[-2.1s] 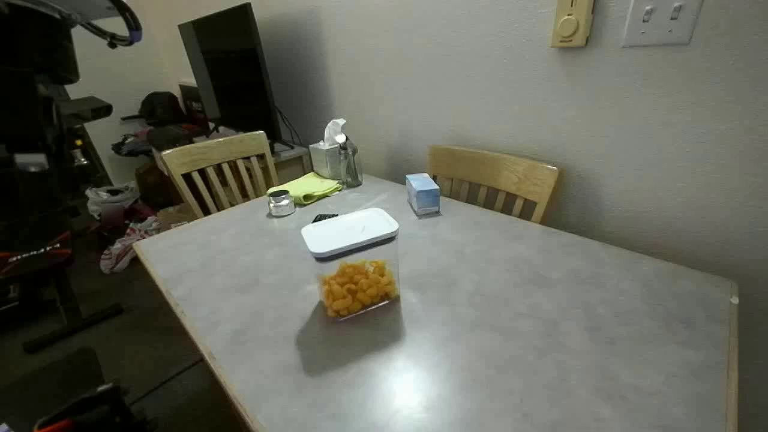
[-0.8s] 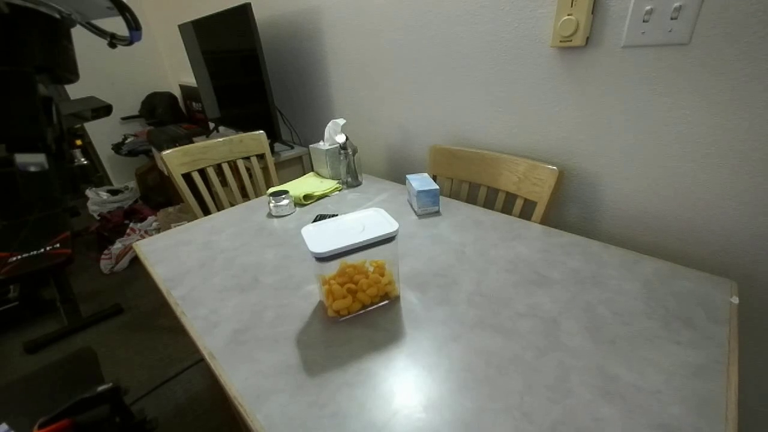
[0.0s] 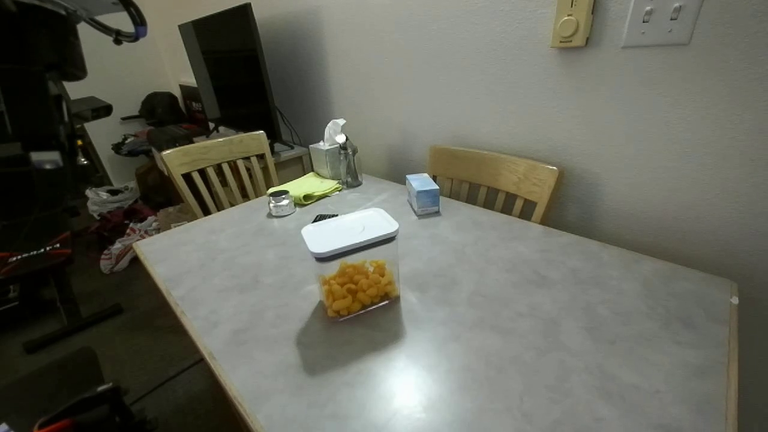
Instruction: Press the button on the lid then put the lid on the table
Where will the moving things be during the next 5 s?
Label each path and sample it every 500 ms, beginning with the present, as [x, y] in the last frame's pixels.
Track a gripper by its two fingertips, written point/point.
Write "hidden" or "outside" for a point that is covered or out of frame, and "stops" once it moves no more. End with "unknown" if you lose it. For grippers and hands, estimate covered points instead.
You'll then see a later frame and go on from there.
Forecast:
gripper: [63, 191]/[72, 188] [152, 173]/[153, 168] [231, 165]/[228, 160] [280, 151]/[277, 144] [317, 146]/[310, 136] [331, 141]/[319, 133] [325, 150]/[314, 136] [343, 172]/[328, 155] [362, 182]/[344, 166] [359, 194]/[348, 186] [355, 199]/[355, 199]

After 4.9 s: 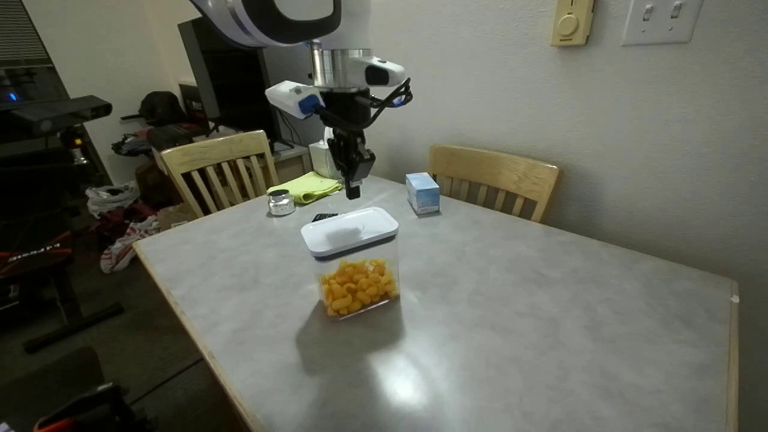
gripper: [354, 199]/[354, 198] [352, 210]/[352, 209] [343, 225]/[342, 225] [350, 225]/[350, 224] [355, 224]/[355, 224] [355, 225]/[355, 224] [355, 227]/[354, 227] [354, 228]/[354, 228] [353, 231]/[353, 231] [353, 231]/[352, 231] [347, 236]/[346, 236]

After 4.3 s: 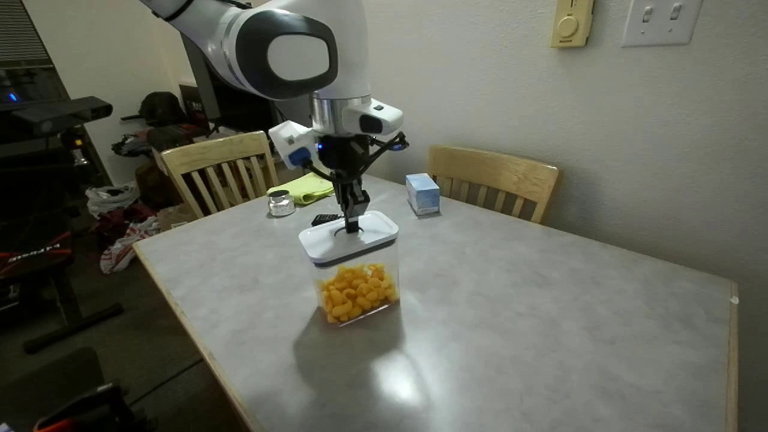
gripper: [353, 231]/[352, 231] [349, 234]/[349, 233] [350, 229]/[346, 223] [356, 219]/[341, 203] [341, 243]/[324, 220] [331, 256]/[319, 235] [343, 247]/[327, 225] [348, 243]/[334, 225] [346, 238]/[341, 230] [350, 240]/[339, 225] [357, 240]/[339, 218]

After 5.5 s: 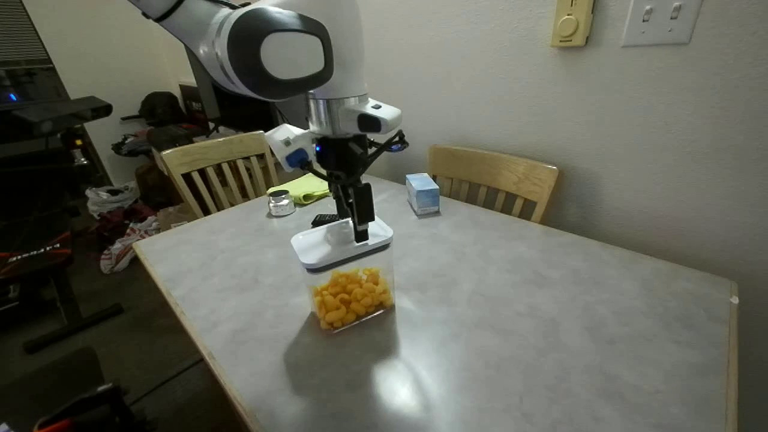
white push-button lid: [342, 244] [342, 243] [342, 242] [342, 242] [342, 242] [341, 242] [341, 240] [340, 240] [340, 240] [342, 231] [343, 213]
gripper: [362, 240]/[344, 219] [363, 236]/[353, 224] [366, 237]/[350, 220] [364, 238]/[351, 222] [363, 240]/[348, 221] [362, 240]/[347, 222] [354, 240]/[341, 223] [345, 239]/[335, 226] [344, 239]/[334, 226] [349, 230]/[339, 218] [352, 209]/[341, 197]

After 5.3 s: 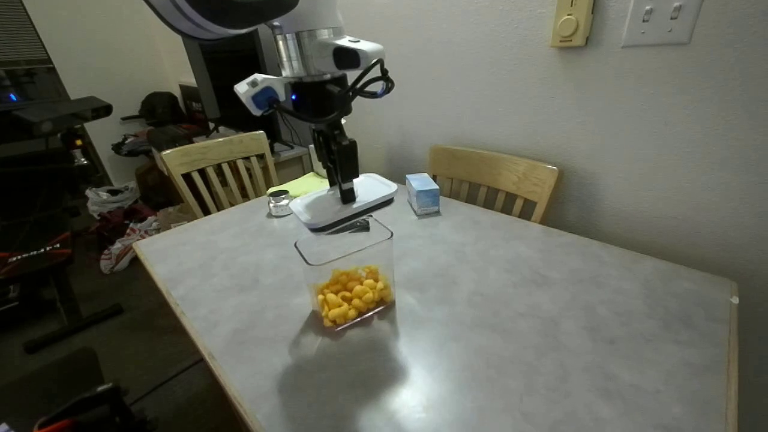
white push-button lid: [343, 203] [340, 190] [332, 173] [327, 175] [322, 178] [319, 189] [316, 211] [311, 236] [308, 254] [310, 257] [310, 262]
gripper: [349, 200]/[338, 190] [347, 185]/[335, 176] [340, 167]/[327, 160] [332, 160]/[319, 153] [327, 167]/[314, 161] [326, 185]/[313, 179] [323, 207]/[311, 200] [318, 233]/[307, 225] [312, 258]/[301, 249] [315, 260]/[304, 250] [318, 256]/[307, 247]

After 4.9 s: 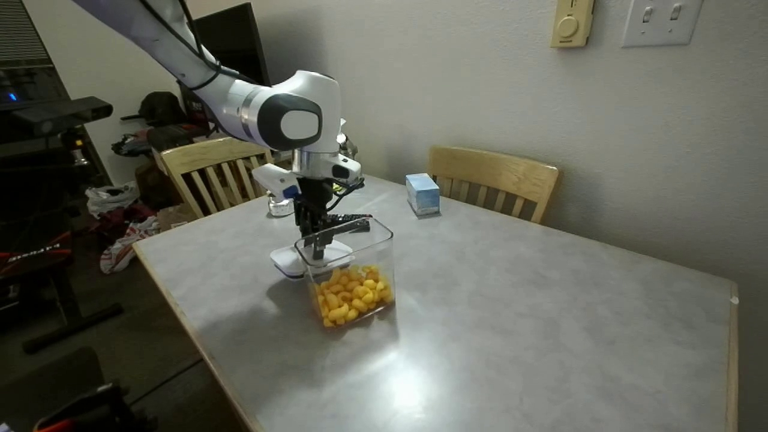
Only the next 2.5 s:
gripper: [317, 256]/[307, 247] [319, 256]/[305, 244] [325, 247]/[306, 231] [333, 215]/[313, 201] [341, 187]/[320, 173] [343, 178]/[322, 165]

